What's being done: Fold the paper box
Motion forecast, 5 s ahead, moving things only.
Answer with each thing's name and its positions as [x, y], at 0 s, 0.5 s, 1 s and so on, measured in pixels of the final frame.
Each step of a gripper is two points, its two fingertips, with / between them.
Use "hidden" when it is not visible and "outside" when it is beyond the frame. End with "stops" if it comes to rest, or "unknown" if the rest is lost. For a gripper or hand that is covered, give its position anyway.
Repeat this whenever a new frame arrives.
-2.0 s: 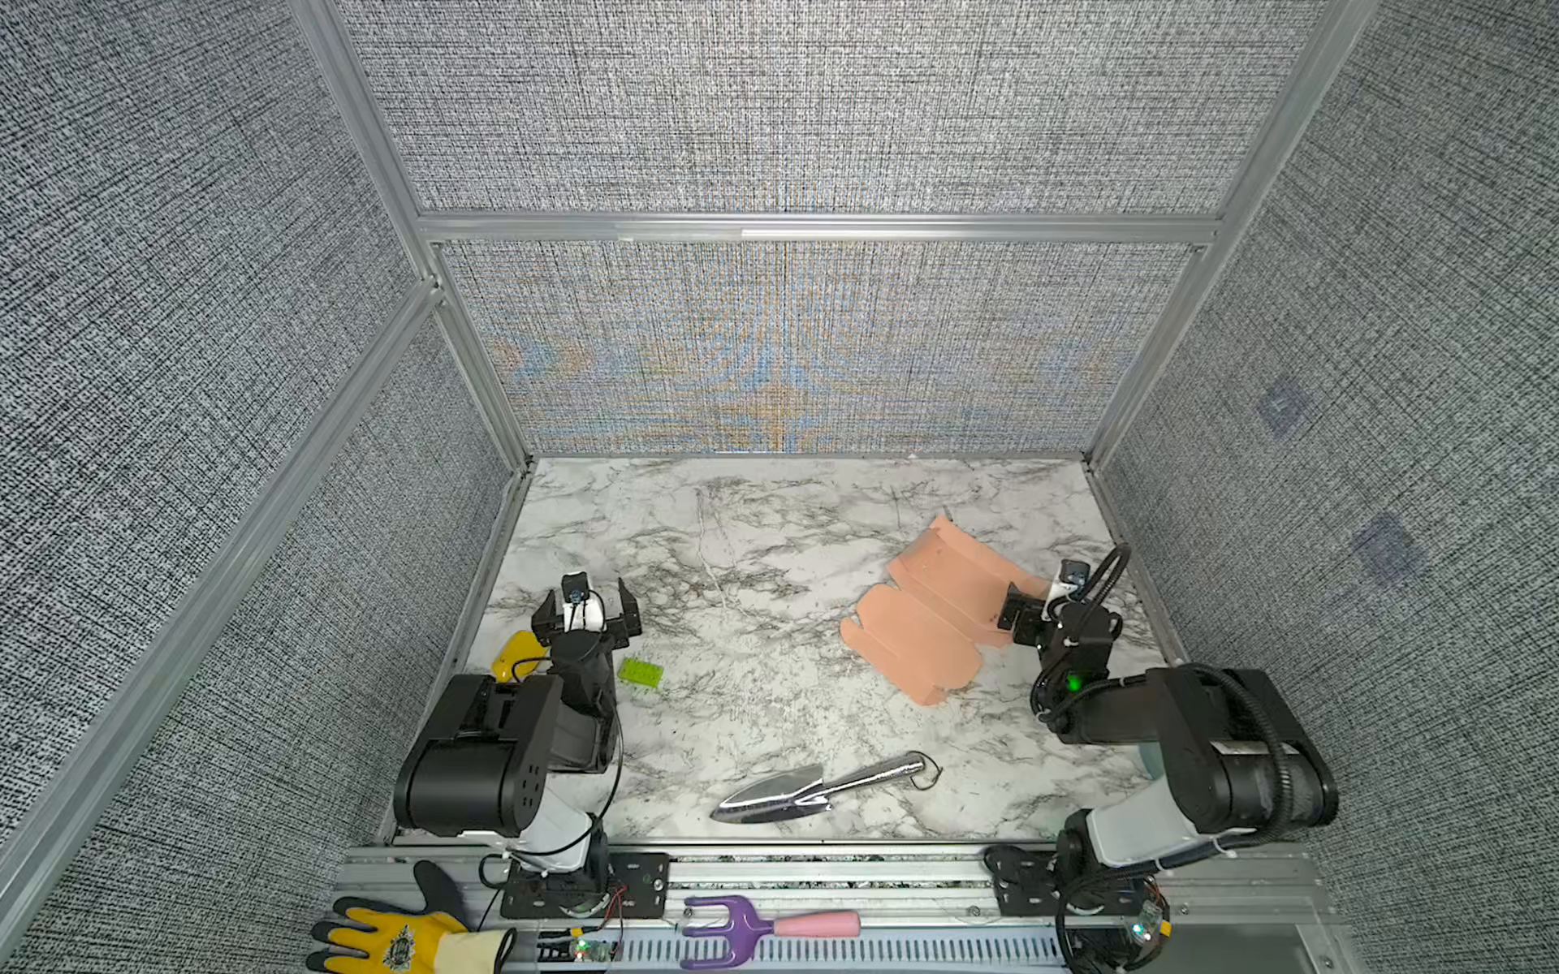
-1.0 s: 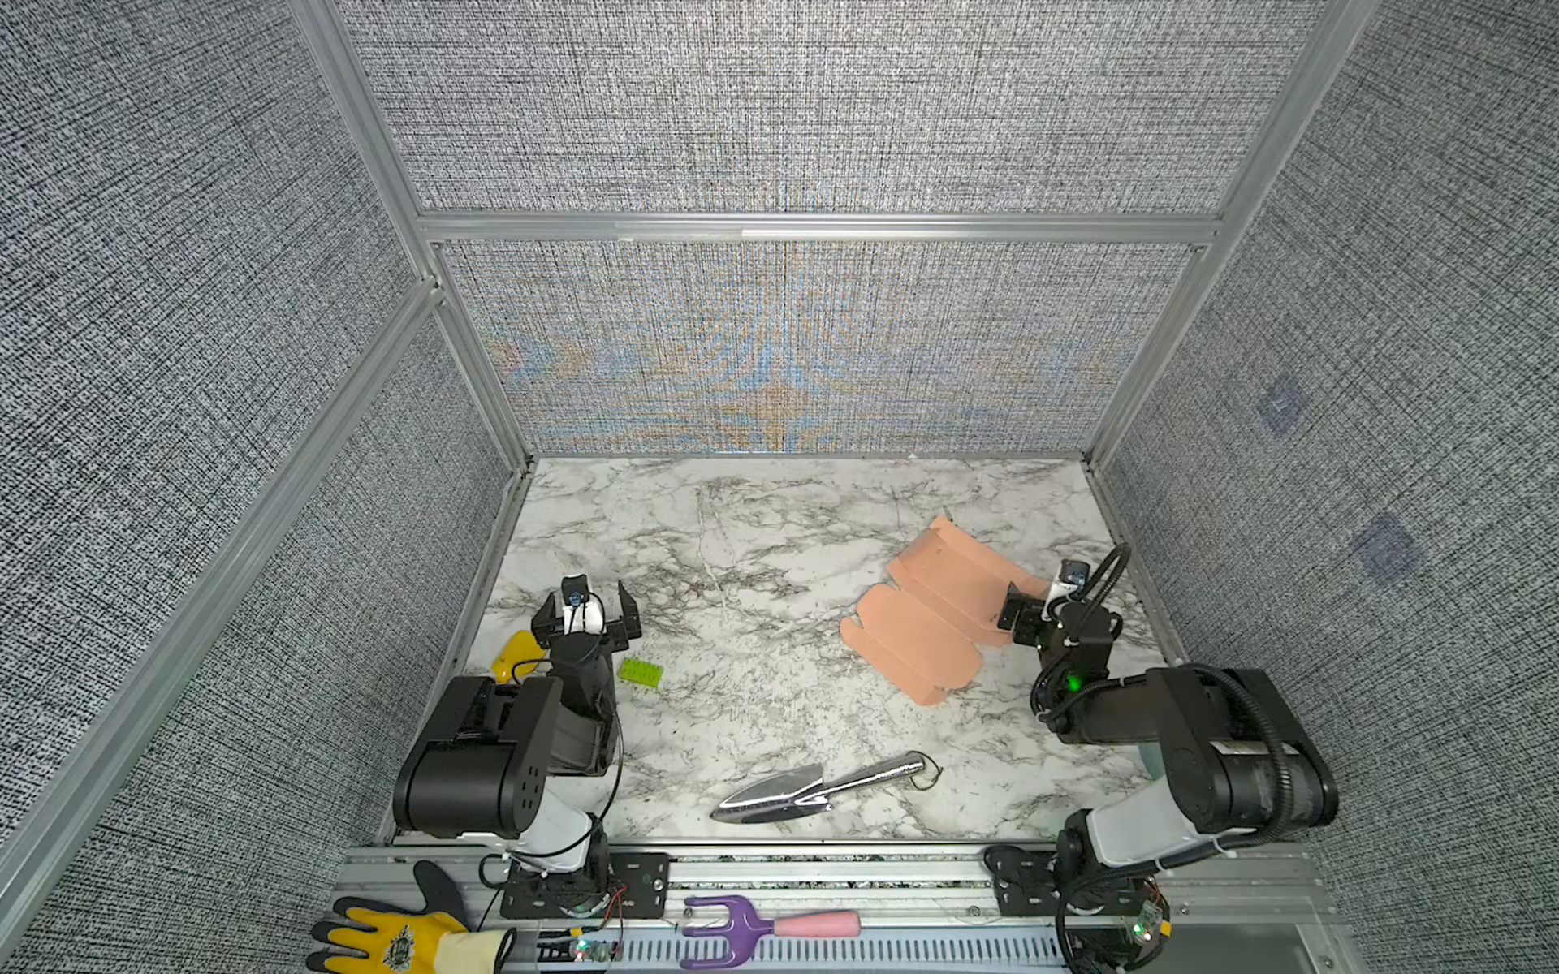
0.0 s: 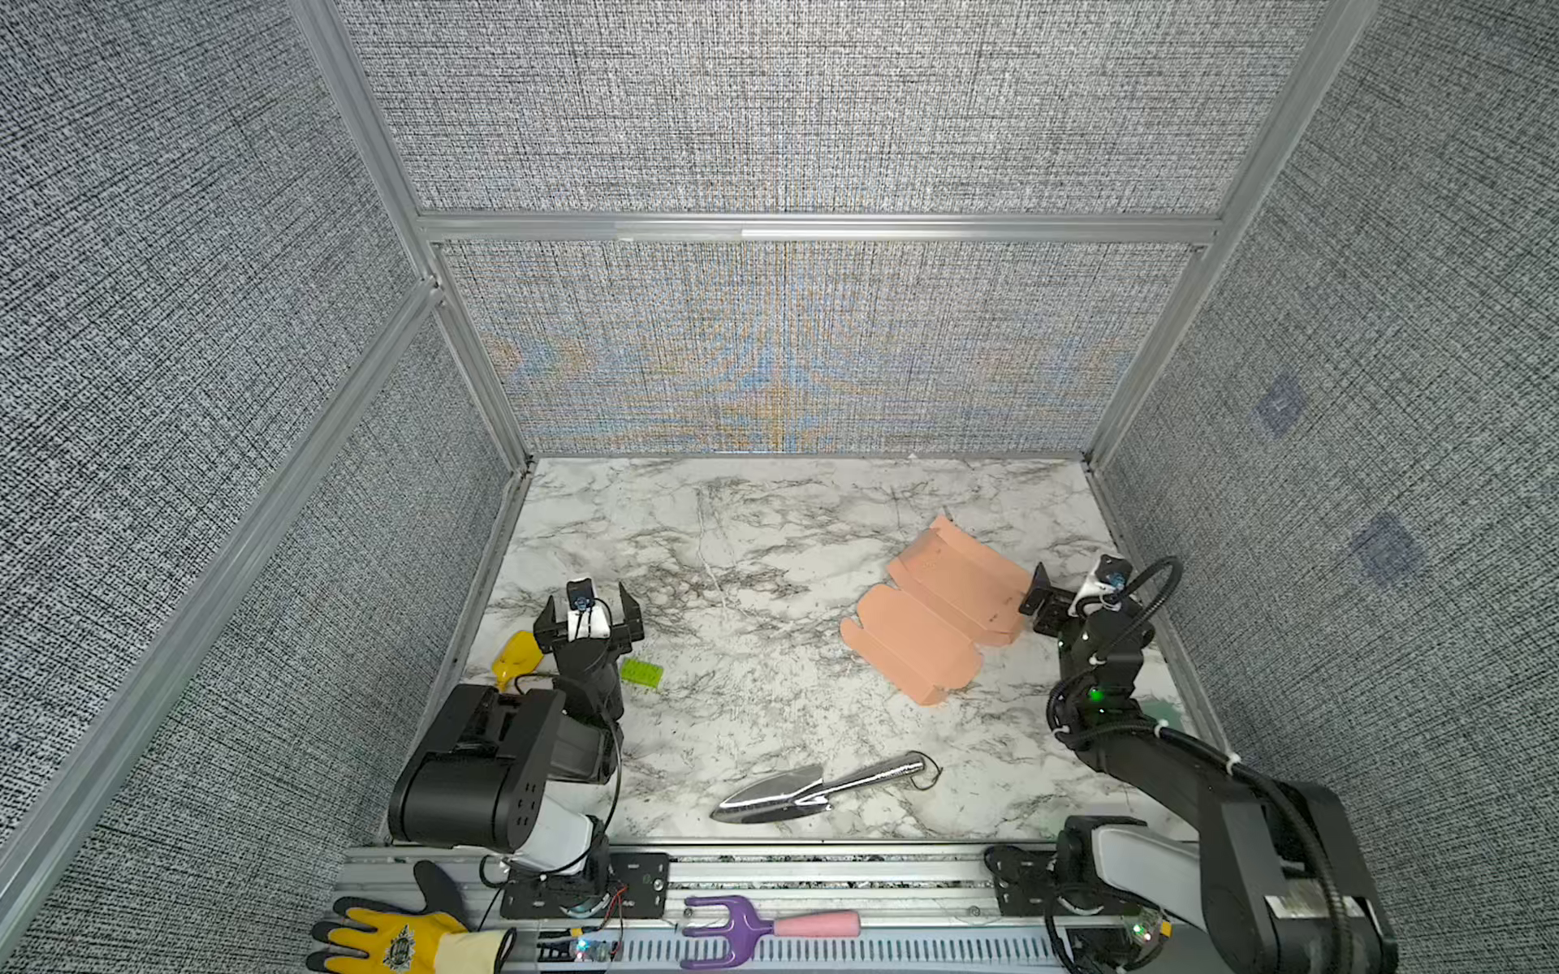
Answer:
salmon paper box: [943, 609] [943, 609] [943, 609] [943, 609] [943, 609] [940, 609] [933, 611] [918, 591] [886, 563] [868, 548] [857, 541]
robot's left gripper: [554, 599]/[618, 587] [558, 508]/[627, 502] [720, 466]/[778, 487] [799, 538]/[845, 576] [800, 548]/[846, 586] [799, 550]/[845, 587] [810, 537]/[857, 568] [806, 531]/[852, 553] [776, 509]/[819, 524] [774, 469]/[811, 483] [792, 439]/[822, 456]
robot's right gripper: [1041, 567]/[1107, 585] [1053, 524]/[1119, 548] [1012, 547]/[1073, 568] [1019, 572]/[1079, 595] [1018, 604]/[1062, 626] [1025, 620]/[1040, 628] [1020, 609]/[1021, 610] [997, 584]/[998, 584] [962, 551]/[964, 551] [940, 534]/[941, 534] [928, 527]/[930, 527]

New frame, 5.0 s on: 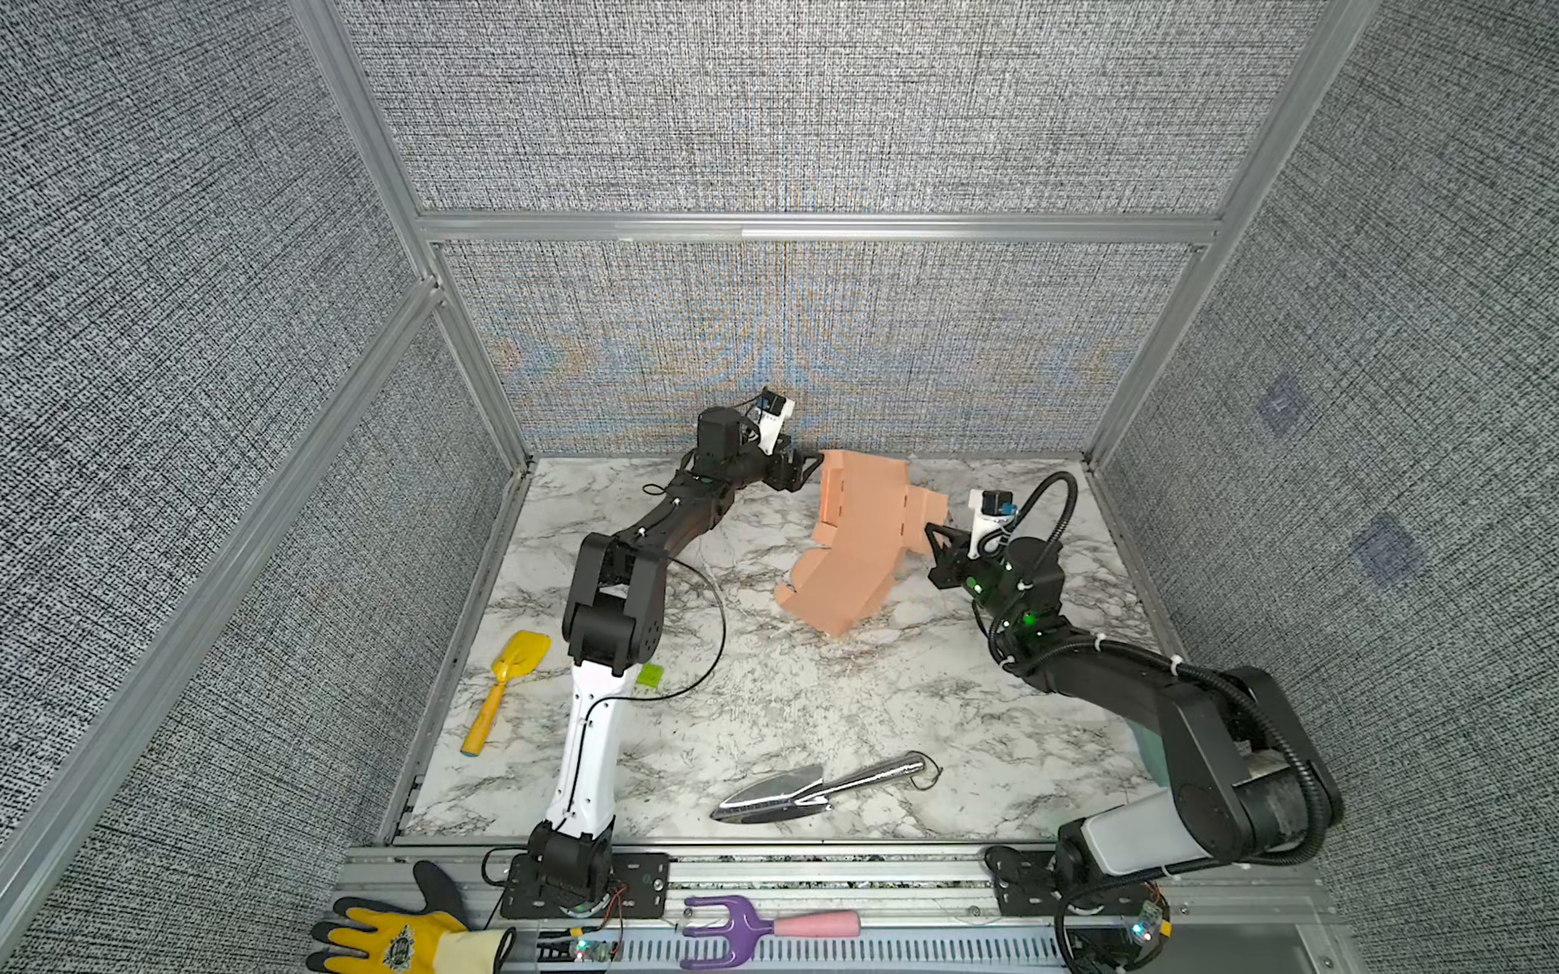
salmon paper box: [857, 541] [843, 541] [831, 560] [841, 588] [843, 579] [841, 571] [843, 567] [842, 567] [839, 570] [831, 582] [825, 568]
robot's left gripper: [792, 439]/[822, 456] [785, 456]/[813, 471] [759, 464]/[790, 477] [748, 484]/[780, 499] [744, 493]/[774, 503] [769, 477]/[792, 490] [794, 487]/[805, 495] [800, 484]/[807, 488] [807, 488]/[808, 489] [782, 500]/[782, 500] [757, 499]/[758, 499]
robot's right gripper: [928, 527]/[930, 527] [911, 528]/[912, 527] [902, 546]/[904, 546] [920, 569]/[922, 568] [917, 553]/[918, 553] [916, 548]/[917, 547] [916, 549]/[917, 548] [917, 550]/[919, 550] [918, 552]/[919, 552] [916, 546]/[926, 545] [895, 530]/[921, 524]

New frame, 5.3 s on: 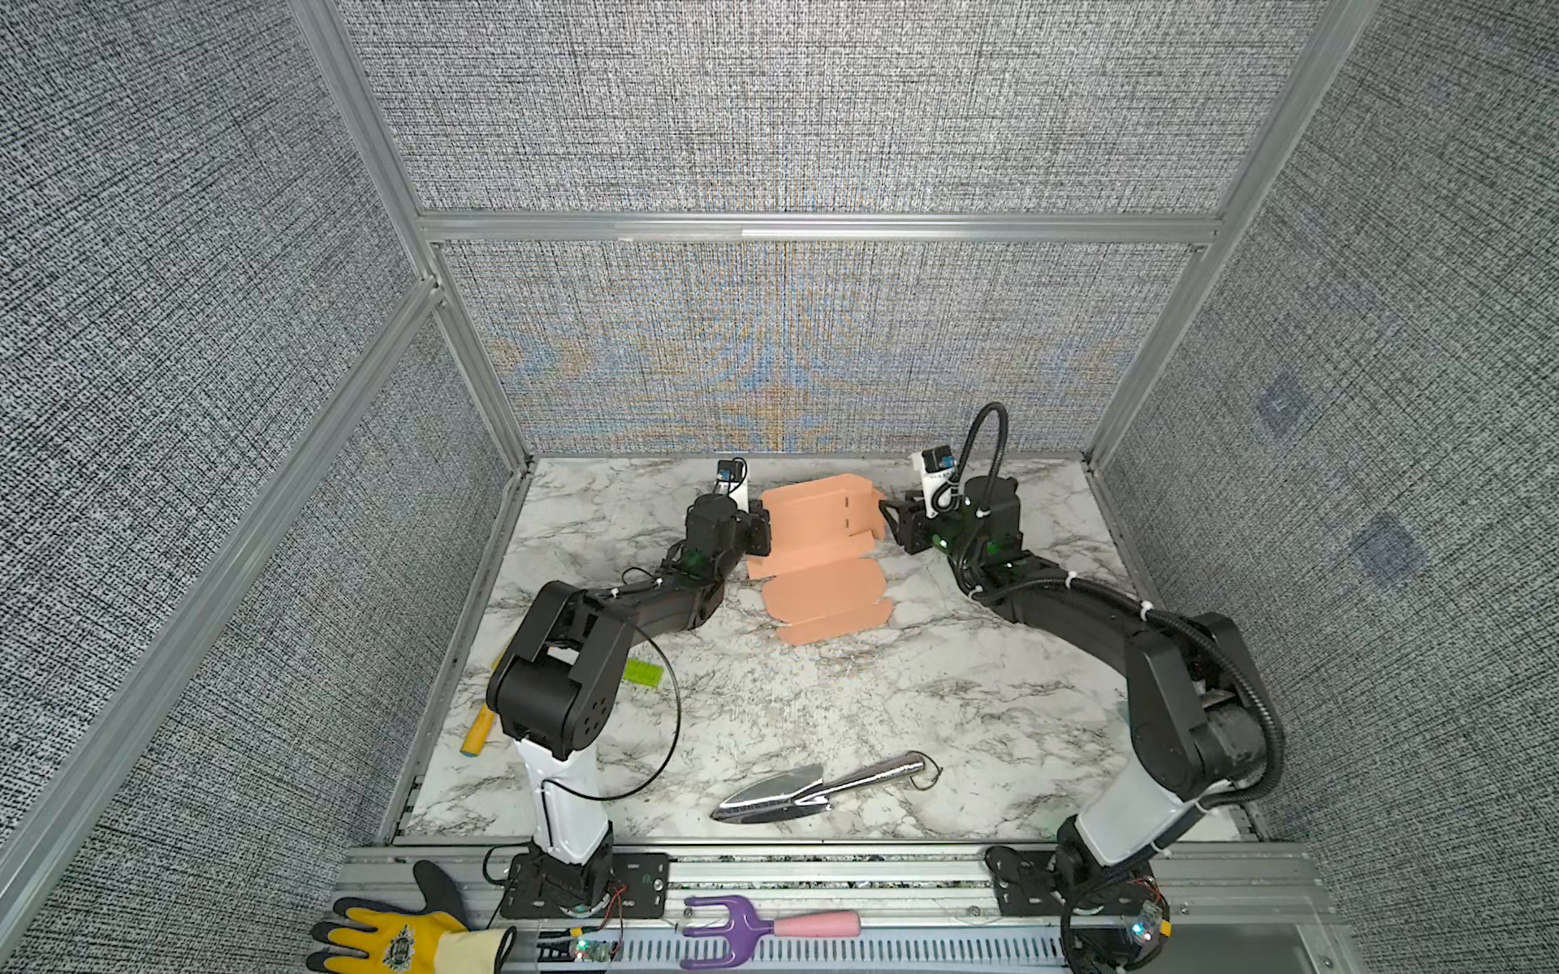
robot's left gripper: [758, 503]/[759, 503] [761, 506]/[761, 506] [765, 502]/[765, 502] [764, 500]/[764, 500] [754, 508]/[755, 508] [755, 501]/[756, 501] [762, 508]/[763, 508] [782, 511]/[783, 511] [790, 512]/[791, 512] [795, 505]/[795, 505] [754, 509]/[777, 517]
robot's right gripper: [882, 504]/[906, 496] [860, 488]/[880, 476] [851, 489]/[860, 483] [847, 496]/[848, 495] [844, 501]/[845, 501] [850, 495]/[852, 496] [853, 489]/[883, 496] [854, 484]/[886, 471] [838, 513]/[861, 486] [841, 517]/[845, 509] [842, 518]/[843, 515]

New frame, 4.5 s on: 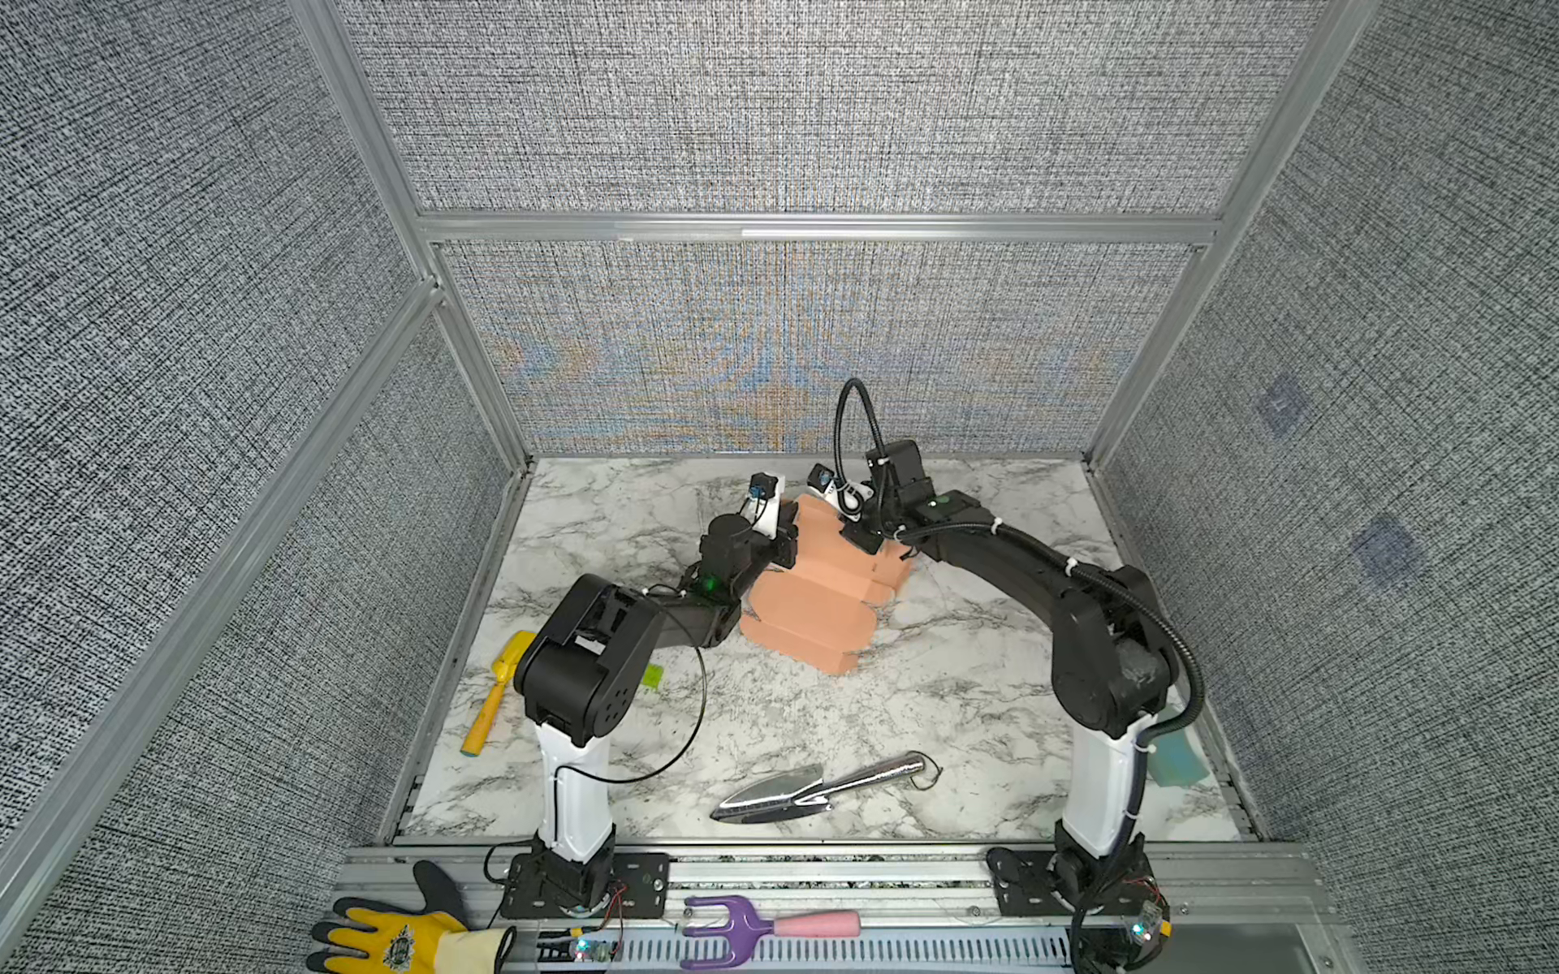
salmon paper box: [826, 589] [818, 588] [814, 587] [810, 587] [807, 591] [798, 601] [792, 606] [789, 606] [795, 601] [802, 596] [806, 592]
robot's left gripper: [795, 505]/[795, 505] [754, 509]/[777, 517] [729, 502]/[753, 506] [735, 505]/[758, 510] [758, 514]/[779, 521] [749, 516]/[771, 523] [725, 516]/[747, 521] [730, 510]/[751, 515] [729, 518]/[750, 521] [740, 514]/[761, 517] [741, 517]/[763, 520]
robot's right gripper: [841, 517]/[845, 509] [842, 518]/[843, 515] [841, 523]/[843, 520] [834, 522]/[836, 520] [832, 526]/[834, 523] [827, 534]/[828, 531] [825, 533]/[826, 530] [822, 535]/[823, 530] [820, 531]/[822, 526] [815, 530]/[817, 525] [843, 491]/[853, 481]

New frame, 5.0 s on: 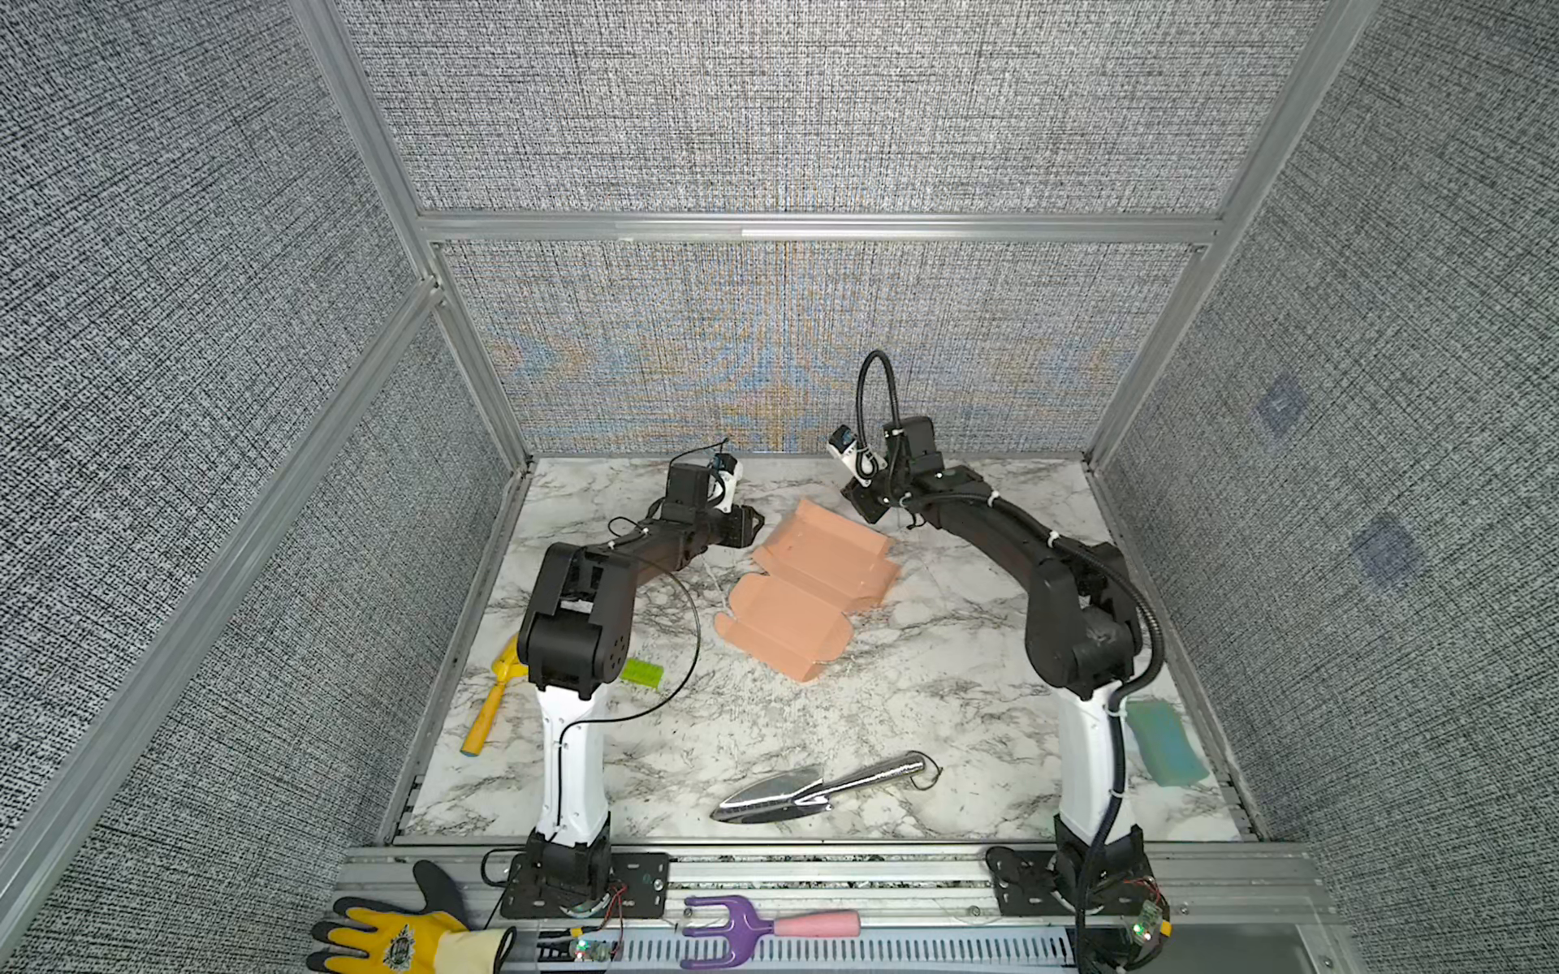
salmon paper box: [806, 592] [806, 592] [806, 592] [800, 593] [792, 594] [786, 600] [783, 608] stops
robot's left gripper: [741, 517]/[763, 520] [742, 526]/[765, 529] [745, 532]/[768, 535] [749, 531]/[772, 534] [749, 530]/[772, 534] [748, 528]/[771, 531] [742, 537]/[764, 539] [767, 493]/[787, 498] [790, 505]/[809, 511] [792, 521]/[809, 527] [792, 530]/[808, 535]
robot's right gripper: [843, 491]/[853, 481] [837, 521]/[849, 508] [840, 521]/[855, 507] [841, 537]/[858, 523] [841, 549]/[845, 545] [850, 548]/[851, 548] [856, 566]/[857, 565] stops

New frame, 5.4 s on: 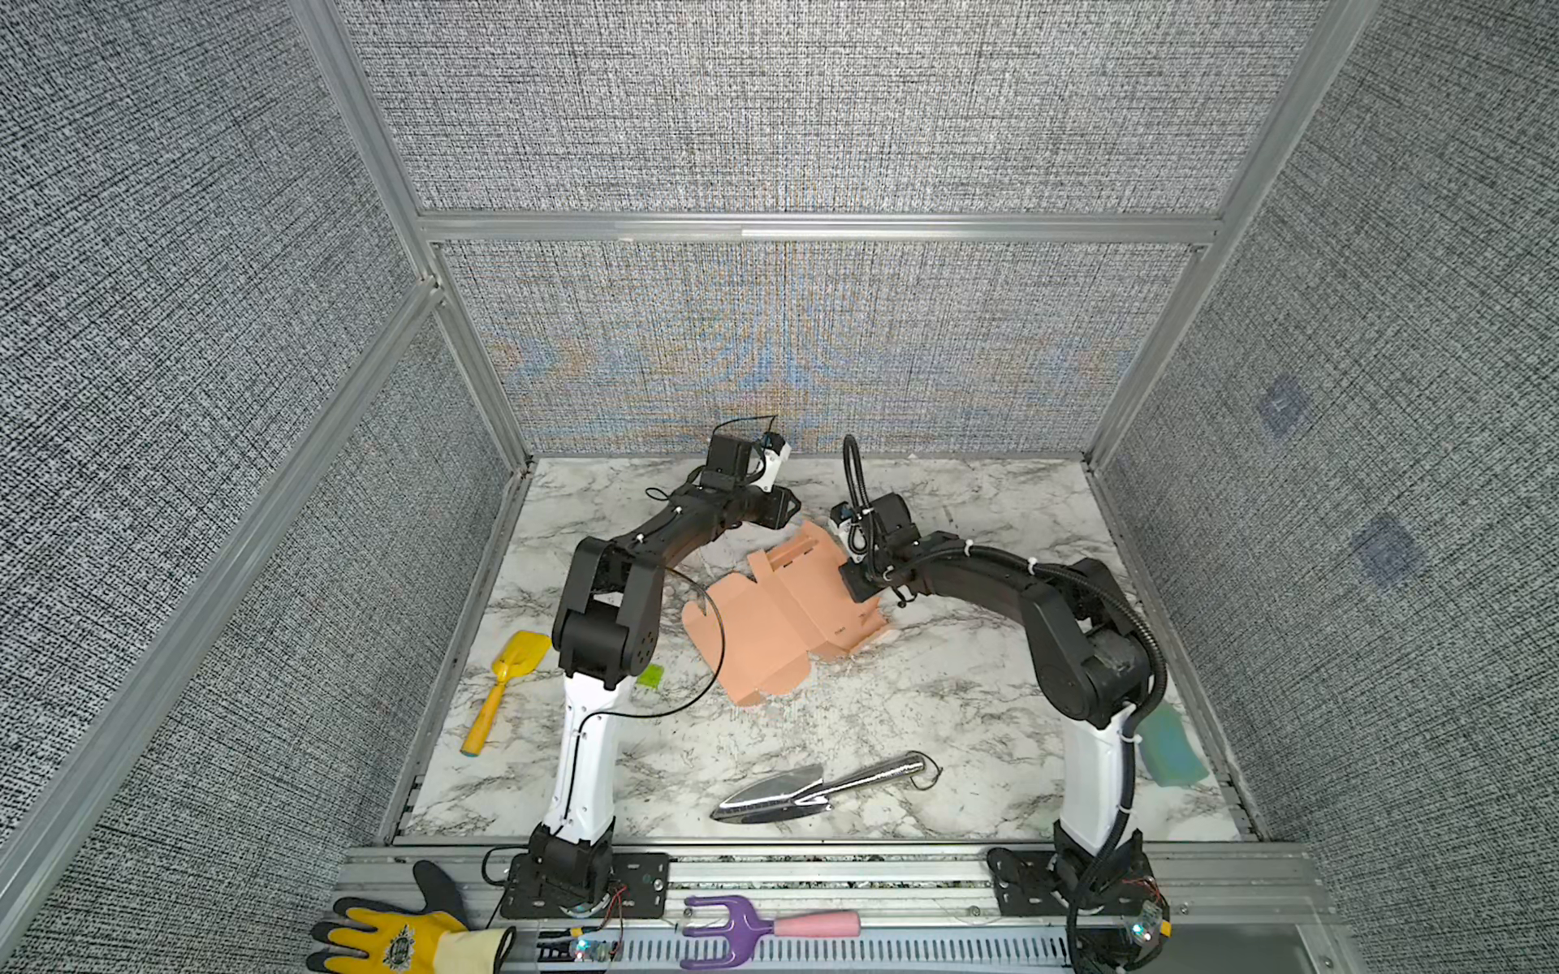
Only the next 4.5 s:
robot's left gripper: [783, 500]/[800, 506] [777, 503]/[794, 508] [789, 522]/[805, 528] [790, 537]/[806, 544] [769, 521]/[788, 527] [770, 542]/[786, 550] [768, 540]/[781, 548] [767, 543]/[783, 553] [770, 548]/[786, 560] [775, 537]/[779, 540]

